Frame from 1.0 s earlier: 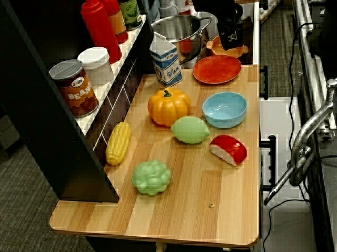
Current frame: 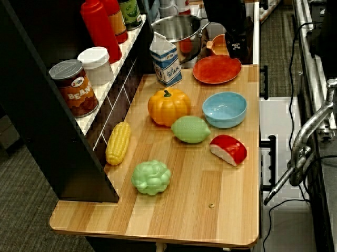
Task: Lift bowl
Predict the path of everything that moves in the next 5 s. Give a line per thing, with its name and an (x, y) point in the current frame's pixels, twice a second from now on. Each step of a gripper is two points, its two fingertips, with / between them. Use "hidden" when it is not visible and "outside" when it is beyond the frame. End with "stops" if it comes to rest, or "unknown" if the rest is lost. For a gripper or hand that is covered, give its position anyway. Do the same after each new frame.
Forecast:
blue bowl: (225, 110) (225, 110) (225, 110) (225, 110) (225, 110) (225, 112) (226, 116) (227, 120) (226, 122) (224, 110) (223, 91)
green toy lime: (190, 130) (190, 130) (190, 130) (190, 130) (190, 130) (190, 130) (191, 130) (191, 131) (184, 132) (182, 135) (183, 137)
black robot gripper: (238, 58)/(235, 48) (236, 64)/(233, 54) (233, 70)/(232, 59) (231, 81)/(232, 69) (233, 97)/(235, 84) (232, 106)/(234, 94) (229, 109)/(231, 100) (226, 113)/(228, 106) (226, 114)/(228, 108) (224, 101)/(226, 96) (221, 82)/(223, 76)

